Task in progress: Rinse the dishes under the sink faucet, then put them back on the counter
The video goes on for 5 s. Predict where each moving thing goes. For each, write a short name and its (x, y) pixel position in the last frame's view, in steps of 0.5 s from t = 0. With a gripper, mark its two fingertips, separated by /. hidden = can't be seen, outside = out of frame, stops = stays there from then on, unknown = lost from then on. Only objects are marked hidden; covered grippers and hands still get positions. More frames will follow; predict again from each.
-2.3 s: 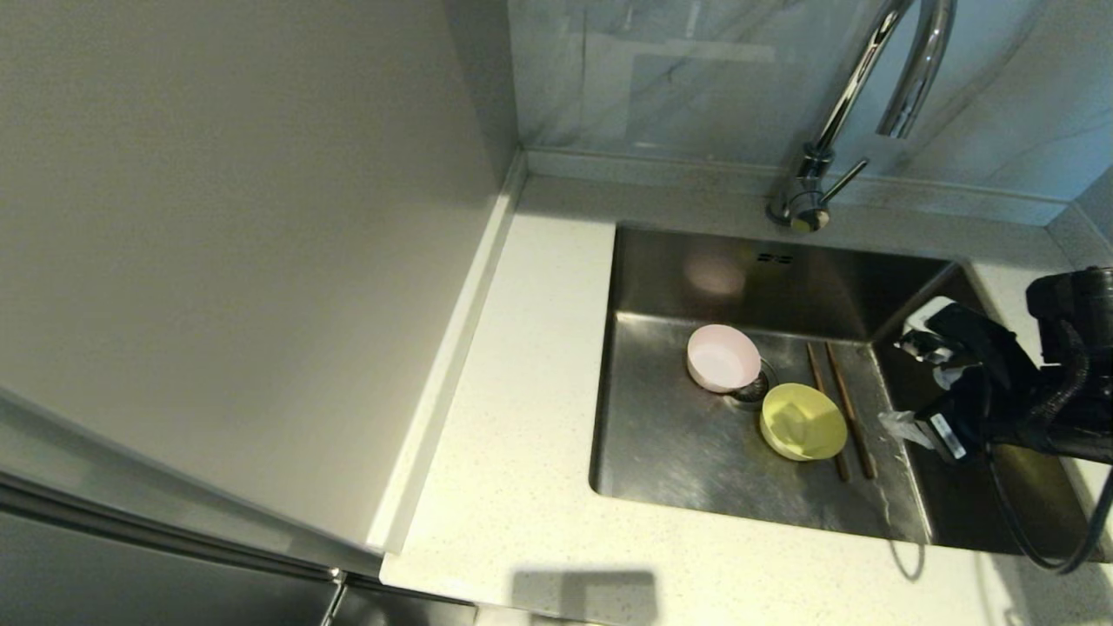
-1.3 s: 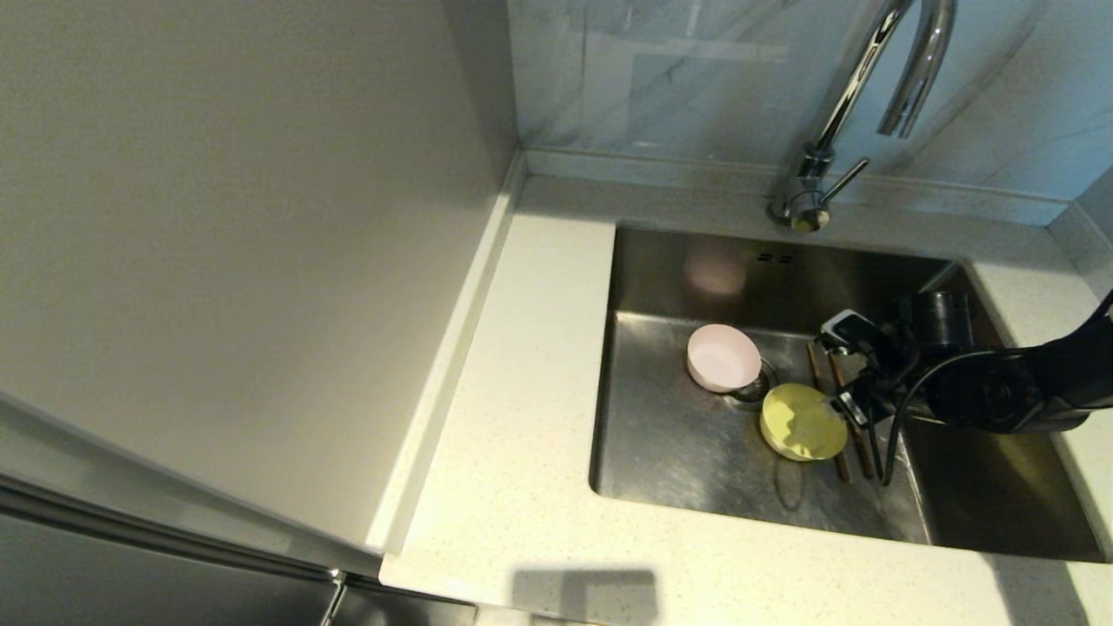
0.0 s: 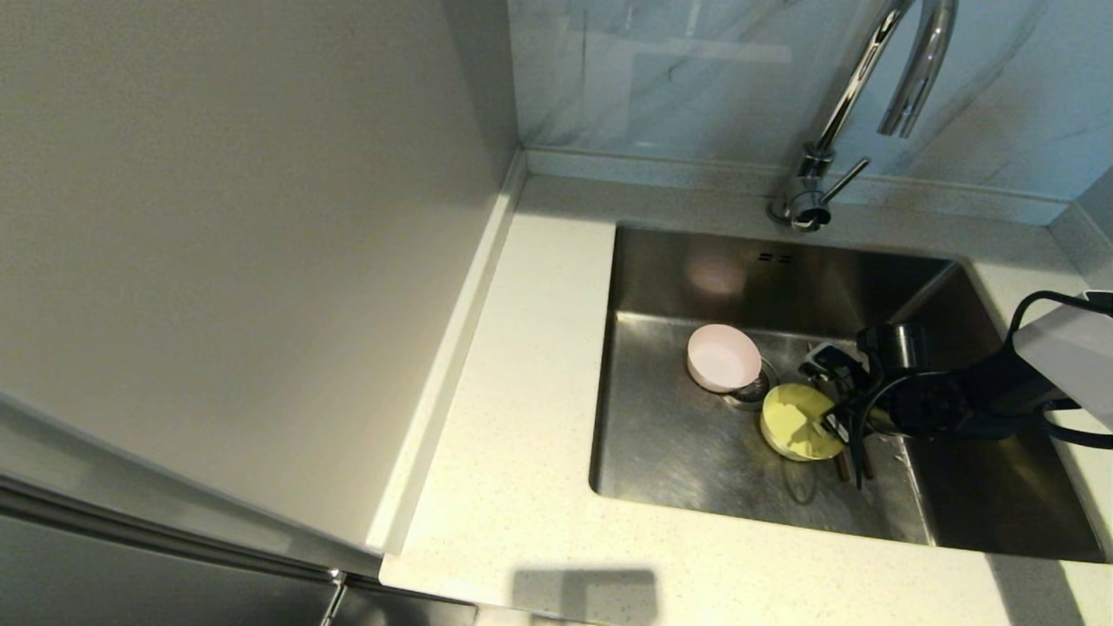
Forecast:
yellow bowl: (803, 423) (820, 415) (839, 398) (868, 374) (904, 348) (962, 237) (1034, 152) (1074, 128) (1062, 158) (1059, 195) (1066, 243)
robot's right gripper: (822, 429)/(869, 397) (852, 409)/(853, 408) (874, 385)/(875, 385) (908, 371)/(910, 371) (954, 335)/(956, 334) (1018, 227)/(1021, 226) outside outside outside outside outside

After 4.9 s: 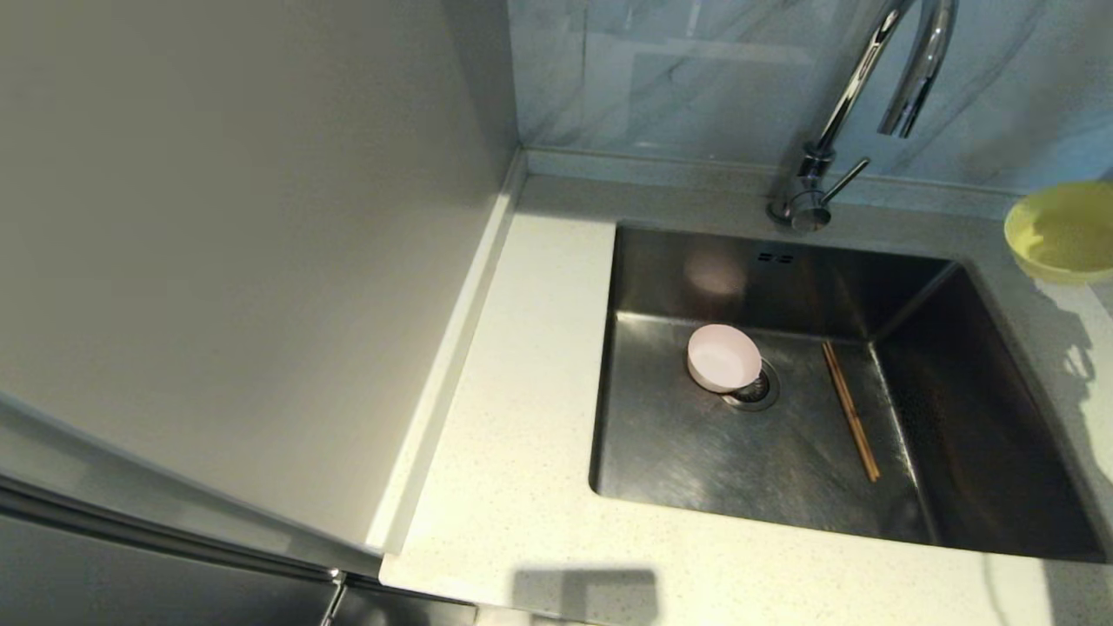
yellow bowl: (1069, 233) (1058, 271) (1079, 296) (1090, 311) (1092, 315) (1091, 324) (1092, 332) stops
robot's right gripper: outside outside outside outside outside outside outside outside (1033, 302)/outside (922, 330)/(1012, 323) (849, 355)/(932, 349)

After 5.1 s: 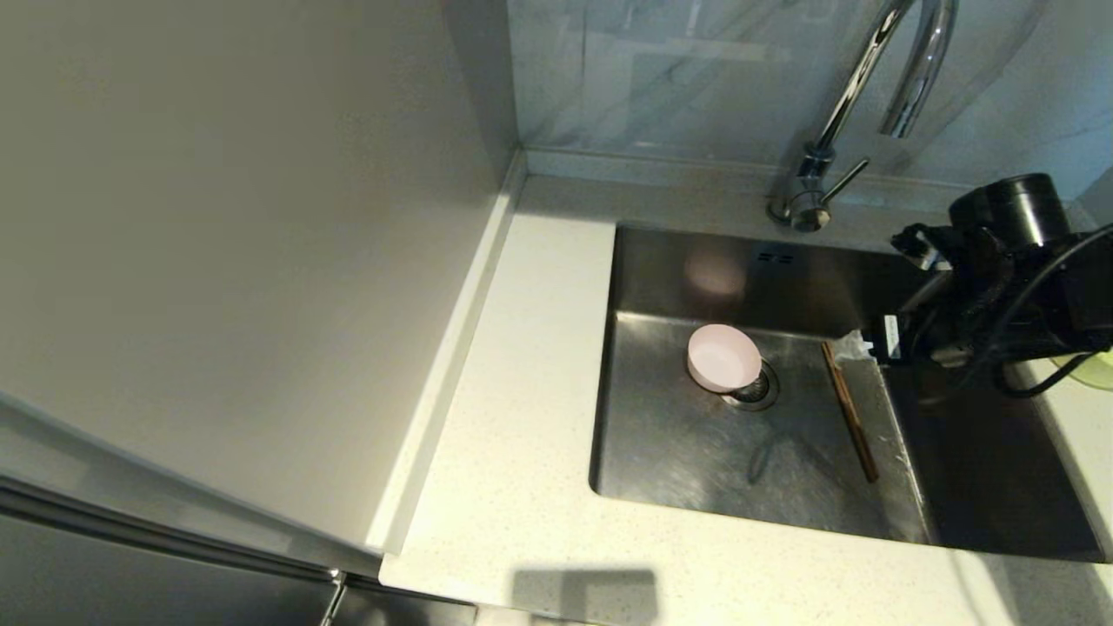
pink bowl: (723, 358) (723, 358) (723, 358) (723, 358) (722, 357) (730, 355) (771, 349) (843, 308) (935, 244) (1013, 186) (1032, 154)
robot's right gripper: (840, 355)/(923, 353) (798, 377)/(880, 398) (757, 347)/(823, 372) (739, 361)/(799, 380) (736, 368)/(778, 380) (752, 379)/(754, 380) (789, 361)/(791, 361) (891, 356)/(893, 357) (986, 284)/(988, 284) (1083, 170)/(1086, 170) (1094, 188)/(1097, 188)

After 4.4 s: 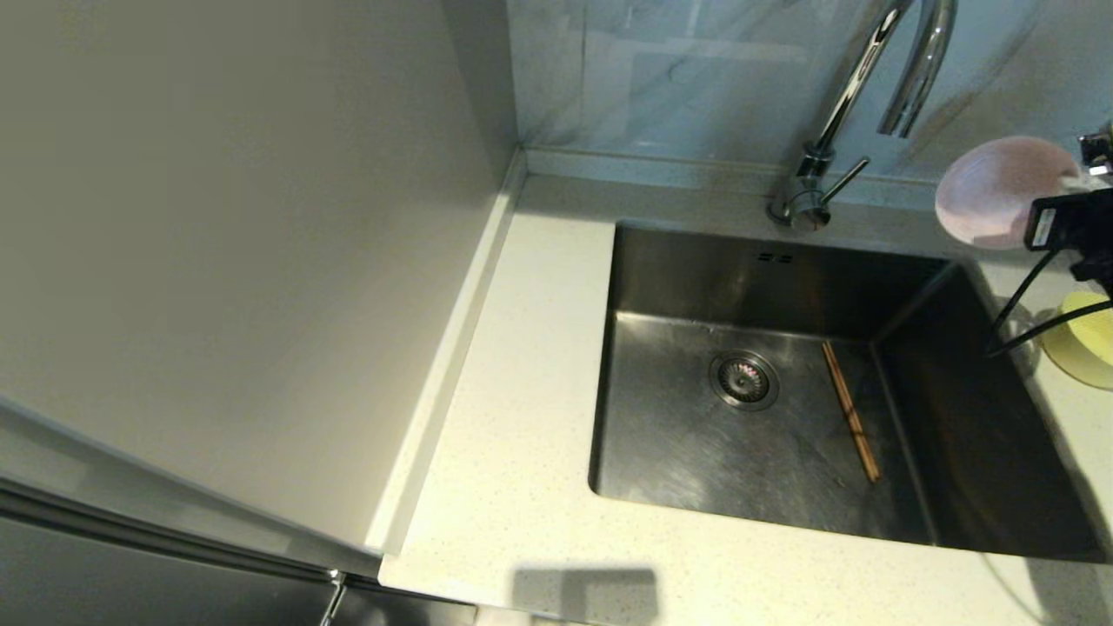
pink bowl: (1009, 193) (1028, 160) (1048, 128) (1069, 119) (1093, 157) (1111, 188) hidden hidden hidden (1111, 463) (1111, 469)
robot's right gripper: (1062, 189)/(1065, 188) (1099, 183)/(1102, 183) (1104, 157)/(1107, 157) (1111, 130)/outside outside outside outside outside outside outside outside

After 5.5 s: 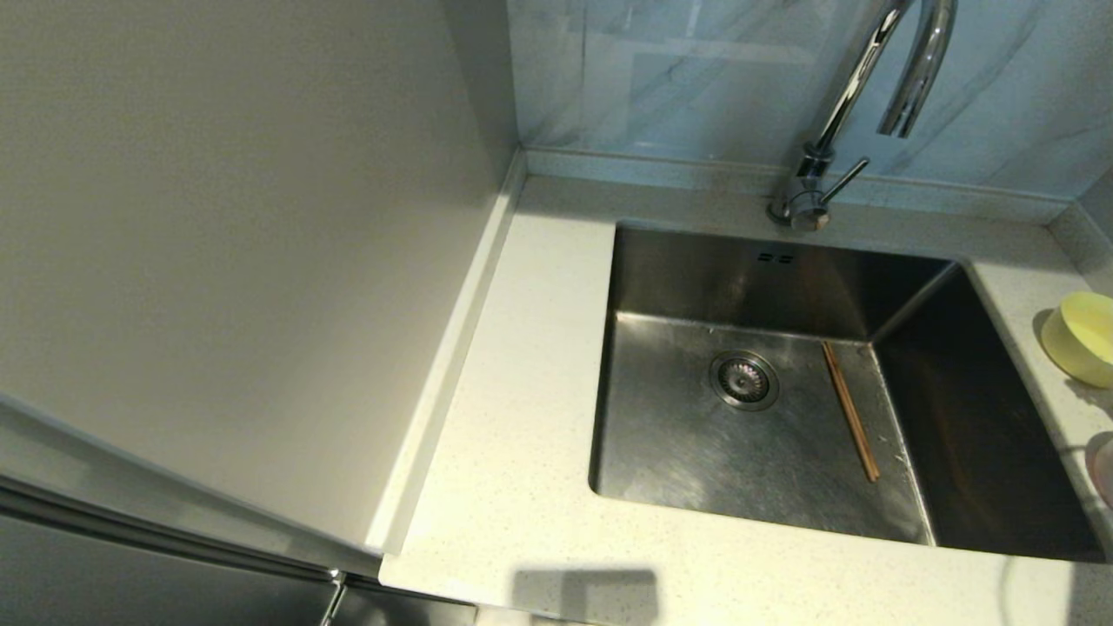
robot's right gripper: outside outside outside outside outside outside (1048, 452)/(1050, 451) (1025, 435)/(1086, 415) (916, 394)/(1002, 381) (860, 400)/(934, 389) (840, 395)/(899, 383)

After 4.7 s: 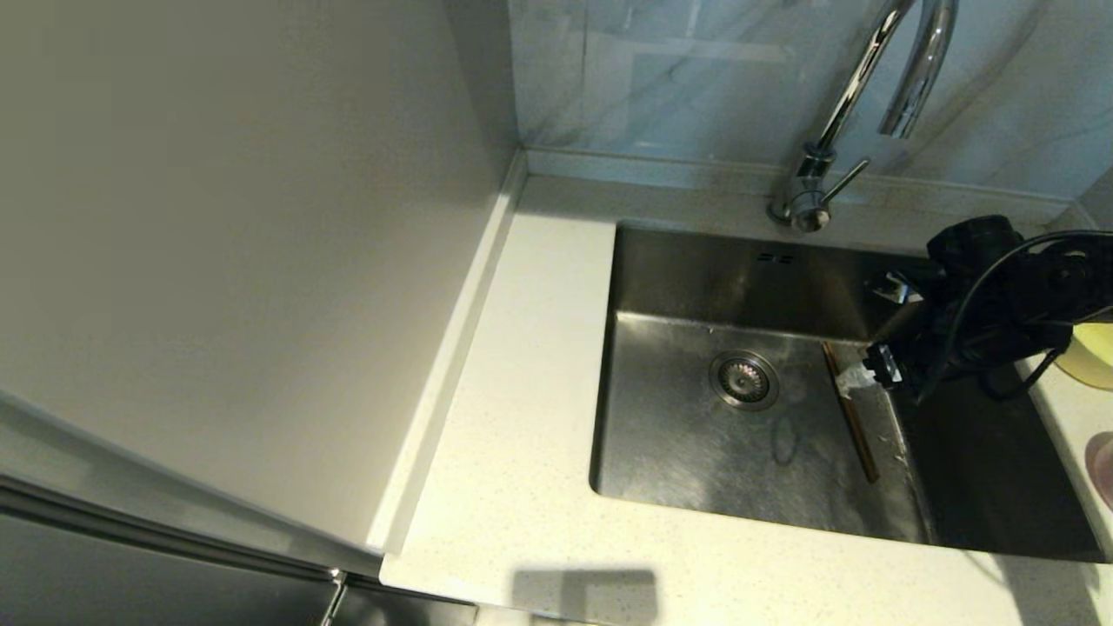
wooden chopstick: (849, 412) (849, 412) (849, 412) (849, 412) (849, 412) (849, 413) (850, 414) (856, 408) (880, 398) (908, 384) (937, 369)
wooden chopstick: (854, 410) (854, 410) (854, 410) (854, 410) (854, 410) (855, 410) (856, 410) (860, 404) (884, 394) (912, 380) (942, 366)
robot's right gripper: (846, 389)/(912, 377) (836, 397)/(893, 386) (823, 400)/(877, 388) (823, 403)/(876, 391) (822, 407)/(874, 395) (828, 409)/(868, 399) (847, 405)/(851, 405) (853, 400)/(857, 399) (875, 390)/(879, 389) (908, 380)/(913, 379) (931, 362)/(936, 361)

